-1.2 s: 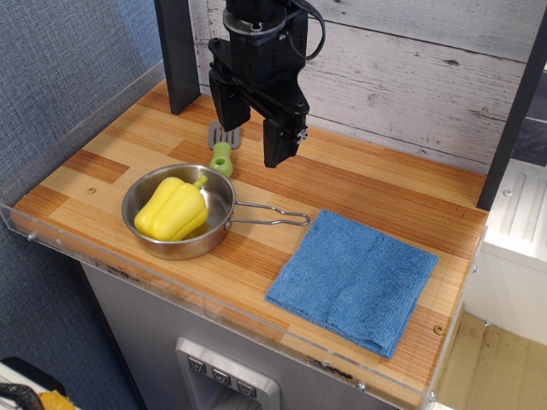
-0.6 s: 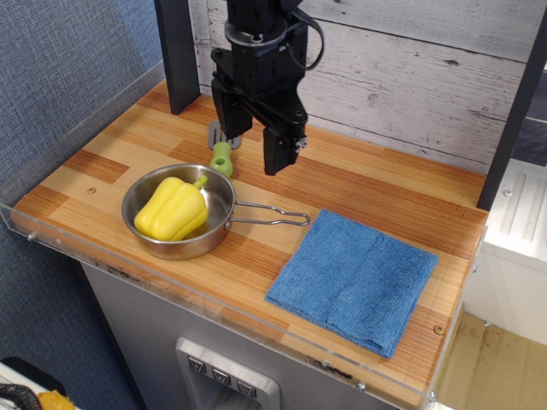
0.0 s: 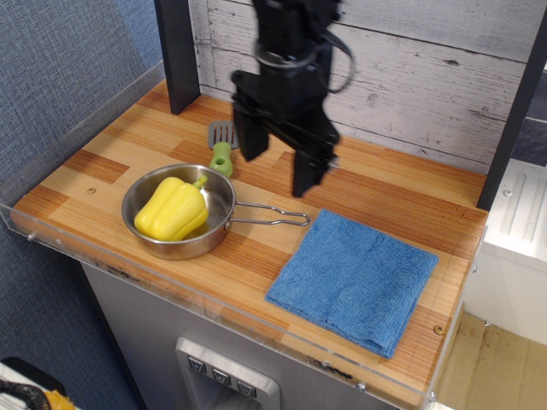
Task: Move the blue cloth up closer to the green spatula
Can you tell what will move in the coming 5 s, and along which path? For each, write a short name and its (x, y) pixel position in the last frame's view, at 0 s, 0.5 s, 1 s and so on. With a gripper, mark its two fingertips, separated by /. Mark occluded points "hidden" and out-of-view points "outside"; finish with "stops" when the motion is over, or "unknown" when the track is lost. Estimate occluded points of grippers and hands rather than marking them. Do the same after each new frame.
blue cloth: (354, 281) (354, 281) (354, 281) (354, 281) (355, 277) (360, 266) (363, 249) (364, 229) (368, 209) (376, 197) (378, 195)
steel pan: (183, 212) (183, 212) (183, 212) (183, 212) (182, 213) (180, 214) (179, 217) (178, 221) stops
yellow bell pepper: (172, 209) (172, 209) (172, 209) (172, 209) (172, 211) (172, 214) (172, 216) (174, 221) stops
black robot gripper: (252, 158)/(300, 195) (271, 194)/(322, 233) (290, 230)/(343, 272) (306, 261)/(358, 305) (304, 256)/(347, 298) (306, 243)/(344, 284) (309, 228)/(348, 265) (311, 211)/(350, 244) (317, 193)/(355, 223) (326, 181)/(363, 210) (327, 179)/(364, 208)

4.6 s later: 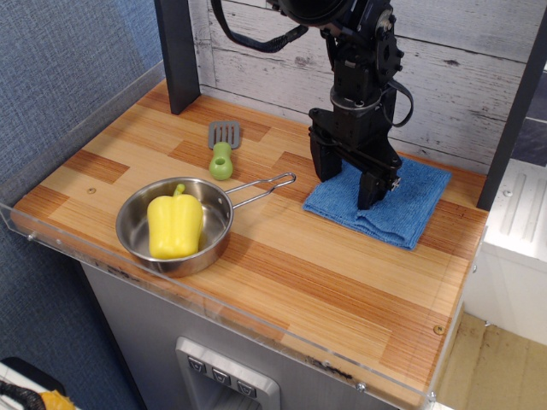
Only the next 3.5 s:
blue cloth: (378, 195) (375, 196) (361, 203) (350, 208) stops
black robot gripper: (328, 179)/(365, 208) (325, 173)/(363, 202) (317, 145)/(358, 174) (310, 120)/(353, 150) (305, 108)/(348, 138) (302, 98)/(344, 128) stops

